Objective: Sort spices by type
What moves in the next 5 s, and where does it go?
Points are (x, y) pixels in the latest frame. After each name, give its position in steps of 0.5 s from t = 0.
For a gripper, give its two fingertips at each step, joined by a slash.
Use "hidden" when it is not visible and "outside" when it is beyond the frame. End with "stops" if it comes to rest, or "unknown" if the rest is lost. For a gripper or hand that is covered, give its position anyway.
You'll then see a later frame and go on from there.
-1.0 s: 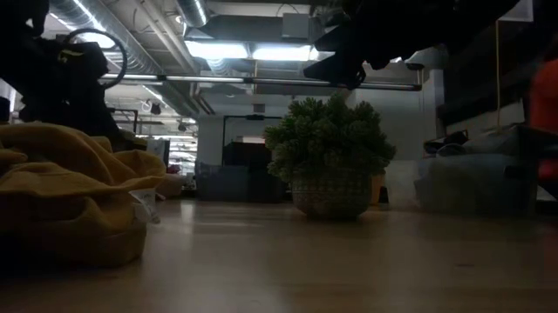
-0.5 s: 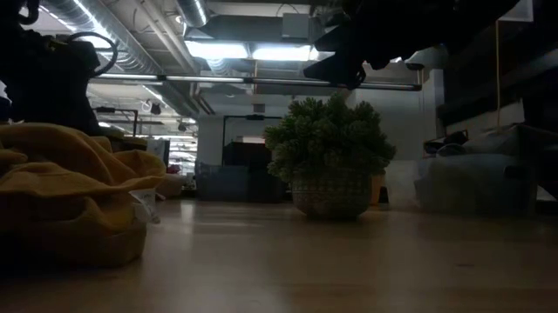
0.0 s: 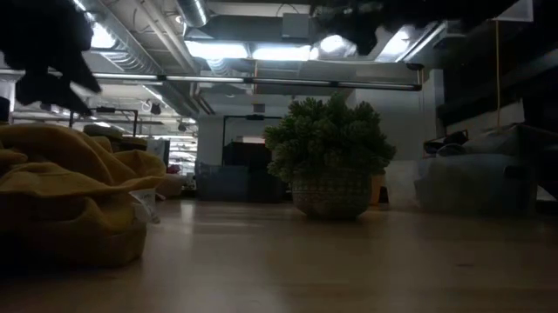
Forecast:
robot's left gripper: (94, 114)/(102, 95) (103, 82)/(105, 57) (145, 29)/(140, 4) (148, 31)/(140, 9) (135, 59)/(124, 37) (145, 77)/(135, 56) (146, 77)/(136, 59) (146, 74)/(136, 64) stops
robot's right gripper: outside/(317, 24) outside outside outside (460, 8)/(432, 42) (475, 26)/(443, 60) (468, 51)/(438, 81) (461, 67)/(435, 89) stops

